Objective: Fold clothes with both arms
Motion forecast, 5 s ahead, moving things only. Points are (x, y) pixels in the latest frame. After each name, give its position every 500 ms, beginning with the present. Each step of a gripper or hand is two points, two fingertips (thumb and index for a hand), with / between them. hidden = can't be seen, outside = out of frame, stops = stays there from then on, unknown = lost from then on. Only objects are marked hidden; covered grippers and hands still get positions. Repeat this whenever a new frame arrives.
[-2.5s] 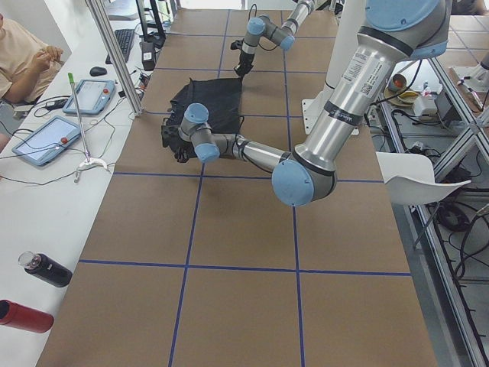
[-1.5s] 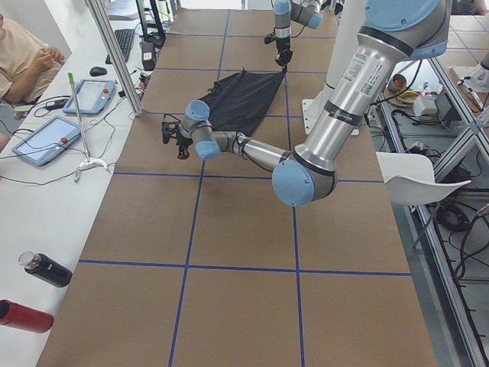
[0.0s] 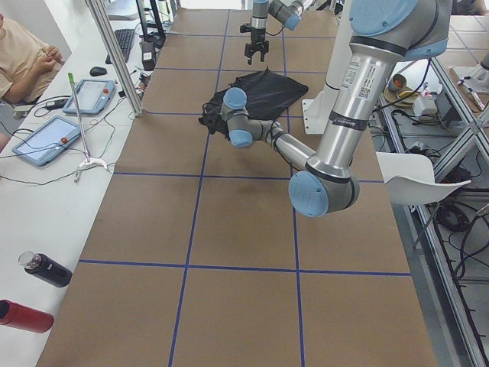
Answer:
black garment: (256, 102) (255, 102) (254, 102) (248, 104) (236, 109) (224, 114) (217, 117) stops
robot's left gripper: (226, 137)/(220, 124) (245, 143)/(238, 132) (247, 144)/(242, 136) (242, 140)/(242, 140) (211, 136)/(211, 136) (170, 126)/(170, 126) (156, 121)/(156, 120) (165, 124)/(165, 108) (184, 138)/(185, 119) (193, 151)/(197, 133) (194, 152)/(199, 134)
robot's right gripper: (252, 64)/(263, 61) (235, 65)/(247, 62) (233, 66)/(244, 64) (232, 65)/(243, 63) (232, 65)/(243, 63) (231, 66)/(242, 64) (227, 71)/(238, 69) (230, 78)/(240, 76) (243, 91)/(248, 86) (258, 100)/(257, 94) (263, 104)/(259, 99)

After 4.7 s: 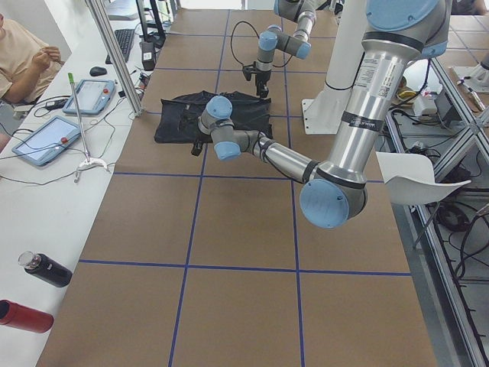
robot's right gripper: (262, 101)/(258, 95) (262, 104)/(259, 99) (262, 103)/(260, 99) (262, 103)/(260, 99) (262, 100)/(262, 100) (262, 93)/(262, 93) (264, 92)/(264, 92) (264, 92)/(263, 88) (262, 91)/(264, 84) (261, 94)/(266, 89) (260, 97)/(265, 92)

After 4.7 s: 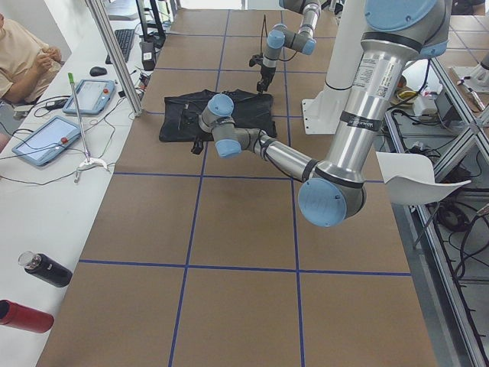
hand on the left: (44, 55)/(53, 60) (46, 56)/(54, 61) (47, 57)/(56, 61) (49, 58)/(58, 62) (47, 60)/(56, 63) (45, 62)/(53, 65) (43, 63)/(51, 66) (43, 65)/(51, 68) (47, 69)/(55, 72) (48, 71)/(57, 73) (46, 66)/(54, 69)
hand on the right: (48, 53)/(53, 58) (58, 52)/(64, 52) (67, 51)/(74, 46) (77, 50)/(84, 41) (51, 41)/(52, 34) (23, 33)/(19, 28) (11, 29)/(4, 23) (20, 31)/(15, 24) (68, 49)/(74, 45) (81, 50)/(90, 47) (72, 49)/(78, 46)
robot's left gripper: (194, 150)/(197, 132) (194, 150)/(197, 131) (194, 149)/(197, 131) (194, 149)/(197, 131) (194, 149)/(197, 131) (196, 146)/(198, 127) (224, 128)/(220, 109) (262, 129)/(254, 112) (277, 136)/(269, 123) (281, 135)/(276, 126) (282, 133)/(278, 128)
robot's right gripper: (260, 95)/(265, 90) (260, 97)/(265, 93) (260, 98)/(265, 94) (260, 99)/(265, 95) (262, 97)/(262, 97) (262, 94)/(262, 93) (266, 89)/(266, 89) (270, 89)/(271, 88) stops

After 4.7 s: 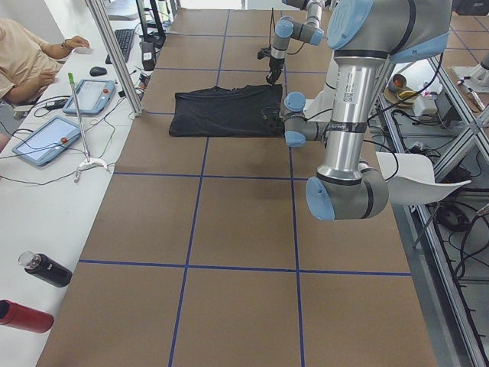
black garment: (227, 112) (227, 112) (227, 112) (230, 111) (235, 110) (239, 109) stops
hand on the left: (48, 71)/(57, 73) (45, 63)/(52, 66) (41, 56)/(48, 60) (40, 54)/(46, 57) (39, 53)/(45, 55) (38, 52)/(44, 53) (37, 52)/(44, 53) (36, 52)/(44, 54) stops
hand on the right: (81, 48)/(90, 46) (67, 49)/(71, 46) (53, 50)/(51, 45) (49, 50)/(46, 46) (48, 50)/(43, 46) (46, 50)/(41, 47) (45, 50)/(40, 47) (45, 50)/(40, 46) (44, 49)/(40, 46) stops
robot's left gripper: (282, 134)/(277, 127) (282, 133)/(279, 128) (284, 133)/(281, 129) (283, 130)/(283, 130) (285, 123)/(285, 123) (296, 120)/(296, 120) (298, 124)/(298, 124) (300, 129)/(295, 123) stops
robot's right gripper: (271, 89)/(272, 88) (271, 89)/(272, 88) (271, 89)/(272, 88) (271, 89)/(272, 88) (271, 88)/(272, 88) (277, 82)/(277, 82) stops

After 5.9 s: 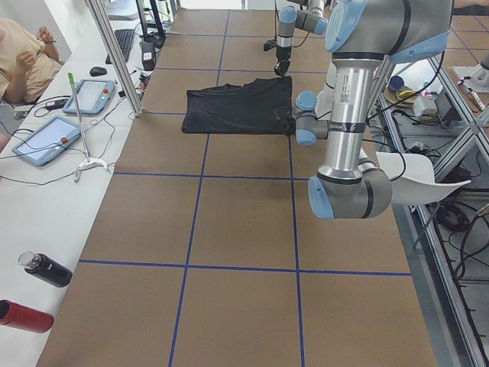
black garment: (241, 109) (241, 108) (241, 108) (236, 108) (230, 107) (224, 107) (220, 108) (216, 108) (214, 108) stops
hand on the left: (25, 53)/(33, 55) (25, 53)/(33, 55) (24, 53)/(32, 55) (27, 53)/(35, 55) (31, 52)/(39, 54) (34, 51)/(42, 53) (32, 49)/(34, 47) (32, 48)/(31, 44) (33, 48)/(35, 45) (35, 49)/(39, 46) (35, 48)/(40, 44)
hand on the right: (40, 37)/(40, 28) (40, 36)/(41, 28) (41, 35)/(41, 28) (41, 39)/(40, 32) (40, 43)/(38, 38) (40, 47)/(37, 44) (37, 46)/(33, 43) (36, 46)/(31, 43) stops
robot's left gripper: (295, 132)/(292, 127) (293, 129)/(293, 129) (294, 125)/(294, 124) (297, 118)/(297, 118) (278, 105)/(278, 105) (237, 105)/(237, 105) (211, 109)/(211, 109) (200, 111)/(200, 110) (196, 113)/(195, 113) (174, 120)/(172, 116) (173, 126)/(168, 112)
robot's right gripper: (281, 82)/(281, 81) (281, 81)/(281, 81) (281, 81)/(281, 81) (282, 76)/(283, 76) (272, 70)/(272, 70) (240, 71)/(241, 70) (218, 73)/(219, 73) (209, 75)/(209, 75) (204, 78)/(205, 78) (191, 80)/(196, 79) (182, 69)/(194, 66)

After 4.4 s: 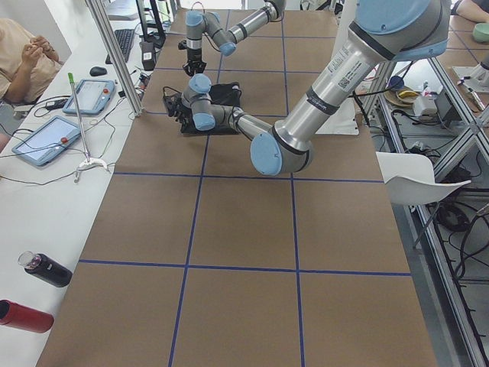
robot's left gripper: (178, 118)/(178, 117) (171, 126)/(166, 112) (185, 132)/(184, 117) (198, 153)/(206, 136) (203, 199)/(217, 181) (216, 232)/(228, 210) (216, 240)/(227, 216) (207, 232)/(216, 207) (202, 238)/(212, 214) (206, 239)/(215, 214) (209, 239)/(218, 214)
robot's right gripper: (194, 81)/(197, 80) (182, 71)/(193, 68) (190, 57)/(200, 53) (216, 36)/(220, 30) (237, 21)/(238, 15) (246, 17)/(246, 10) (248, 17)/(247, 11) (249, 16)/(248, 11) (251, 16)/(249, 10) (251, 9)/(249, 2) (251, 8)/(249, 1)

